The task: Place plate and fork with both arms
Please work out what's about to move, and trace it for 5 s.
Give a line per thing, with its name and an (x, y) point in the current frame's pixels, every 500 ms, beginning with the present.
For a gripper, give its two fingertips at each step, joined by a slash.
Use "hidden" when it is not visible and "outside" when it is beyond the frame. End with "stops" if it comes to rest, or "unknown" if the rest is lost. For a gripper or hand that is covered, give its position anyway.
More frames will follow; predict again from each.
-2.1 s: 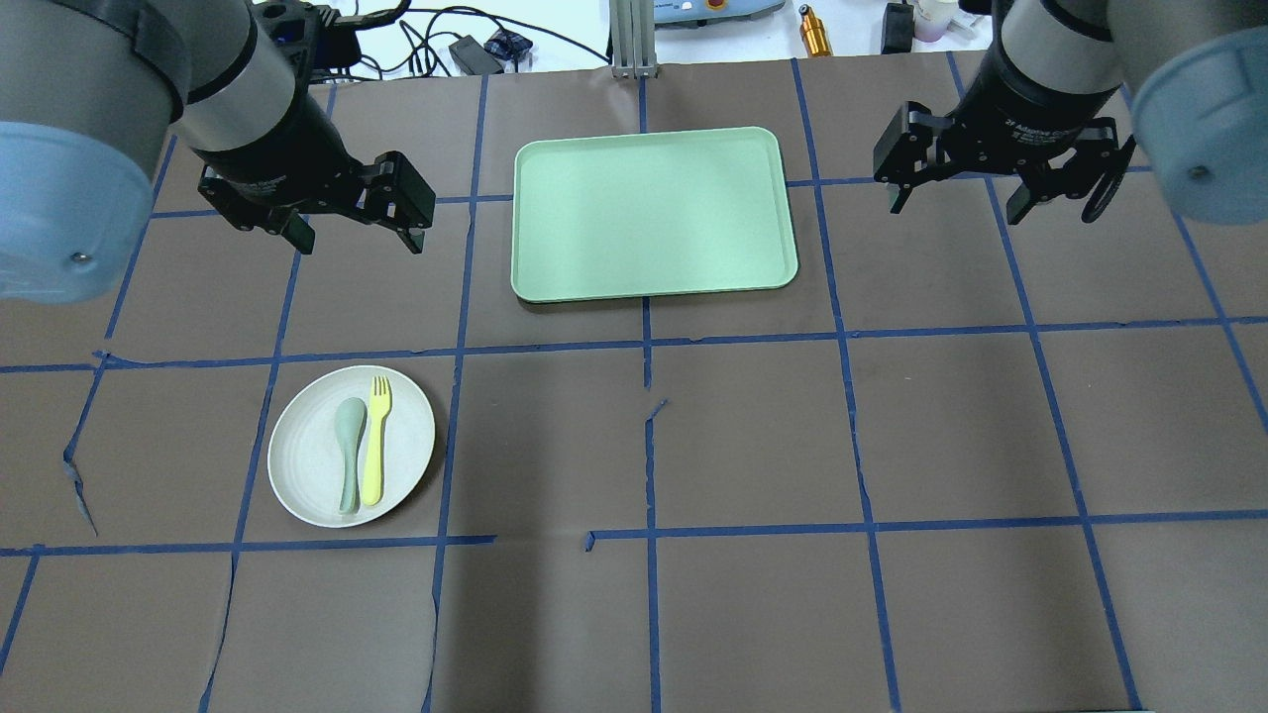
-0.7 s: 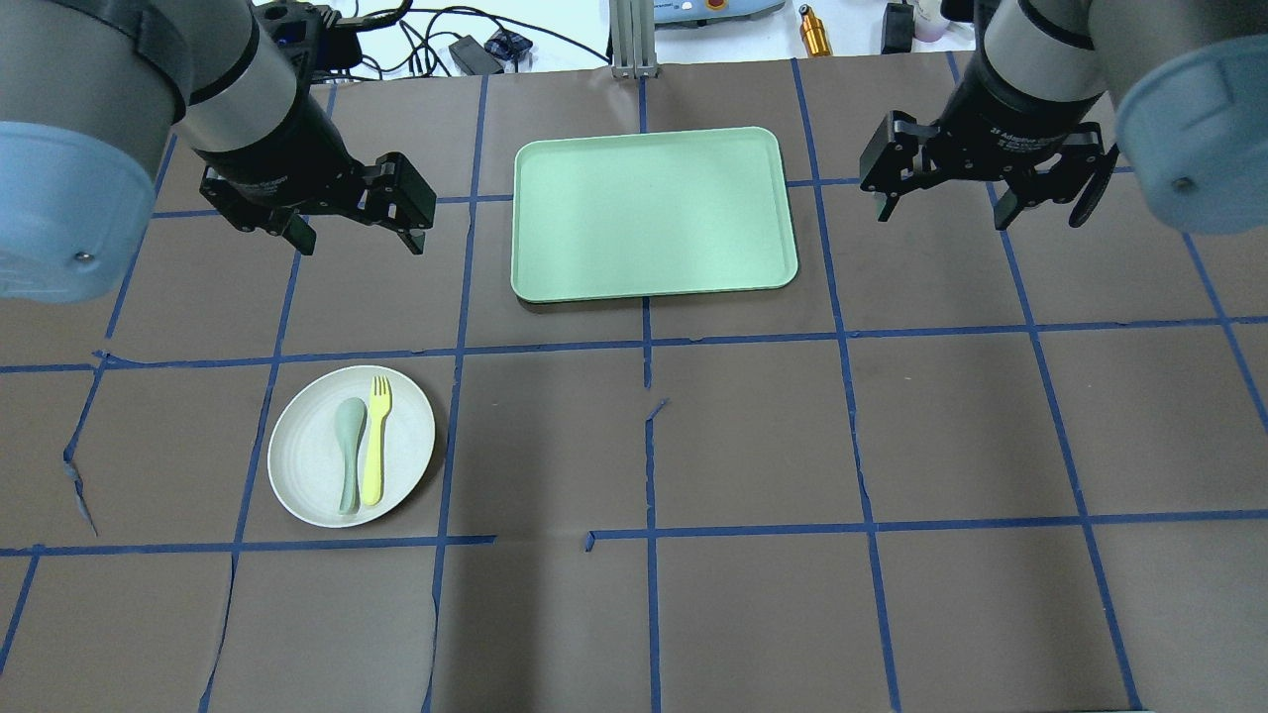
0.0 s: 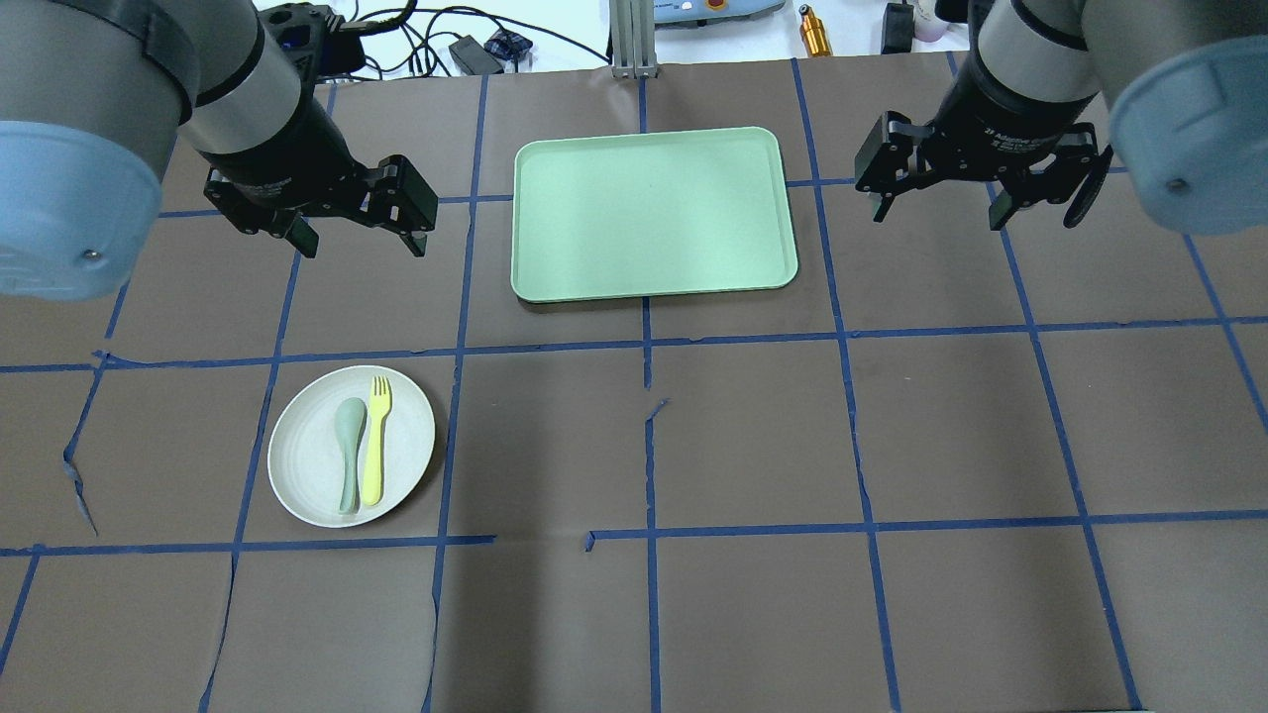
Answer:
white plate: (351, 446) (351, 446) (350, 446) (349, 447) (347, 447) (404, 388) (498, 291) (587, 203) (628, 188) (639, 190) (638, 190)
yellow fork: (376, 440) (376, 440) (376, 440) (374, 442) (371, 443) (429, 384) (524, 287) (613, 203) (651, 190) stops
pale green spoon: (351, 452) (351, 452) (350, 452) (347, 454) (344, 455) (403, 394) (502, 293) (595, 205) (634, 193) stops
robot's left gripper: (319, 249)/(418, 246) (289, 302)/(377, 300) (249, 404)/(312, 402) (254, 455)/(304, 452) (271, 454)/(282, 454) (309, 408)/(314, 407) (390, 286)/(392, 285) (512, 205)/(514, 204) (560, 192)/(562, 192) (520, 201)/(555, 192) (404, 197)/(478, 191)

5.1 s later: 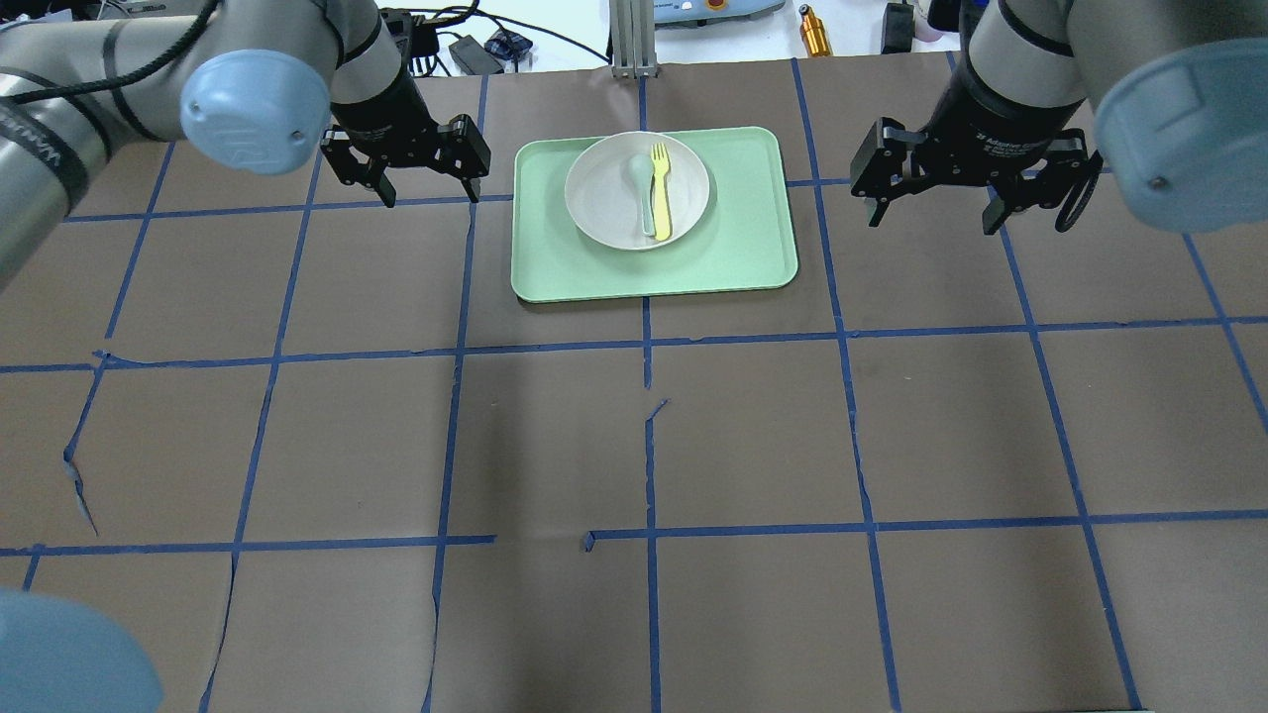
yellow fork: (660, 192) (660, 192) (660, 192) (660, 192) (660, 192) (660, 192) (660, 192) (662, 192) (664, 190) (674, 188) (714, 176)
robot's left gripper: (395, 202)/(472, 196) (366, 258)/(454, 251) (356, 264)/(445, 257) stops
robot's right gripper: (877, 216)/(982, 224) (881, 230)/(985, 236) (790, 221)/(879, 220) (708, 179)/(780, 173) (686, 183)/(735, 178) (669, 198)/(707, 194) (658, 196)/(692, 194) (659, 200)/(688, 199) (655, 202)/(682, 201) (663, 195)/(675, 194) (712, 160)/(725, 159)

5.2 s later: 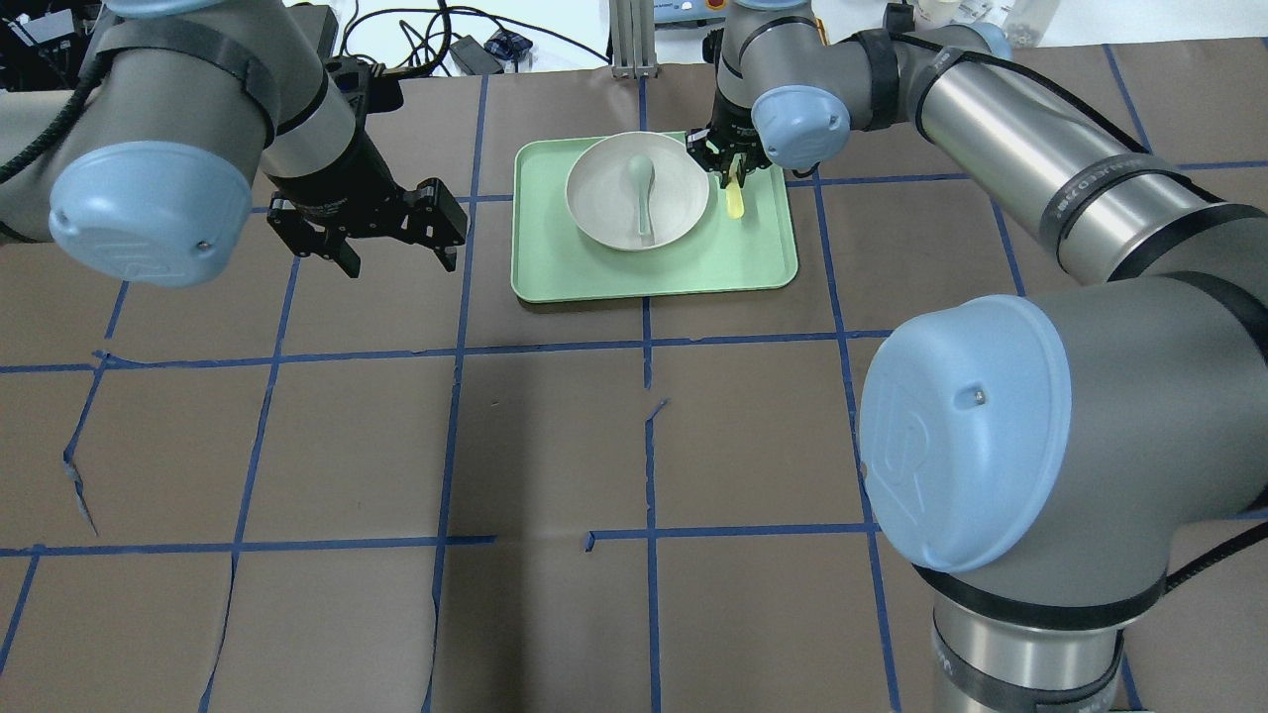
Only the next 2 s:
yellow fork: (731, 170) (742, 206) stops
robot's right gripper: (727, 180)/(740, 179) (738, 217)/(750, 216) (772, 180)/(824, 172) (852, 209)/(943, 198) (877, 239)/(978, 228)

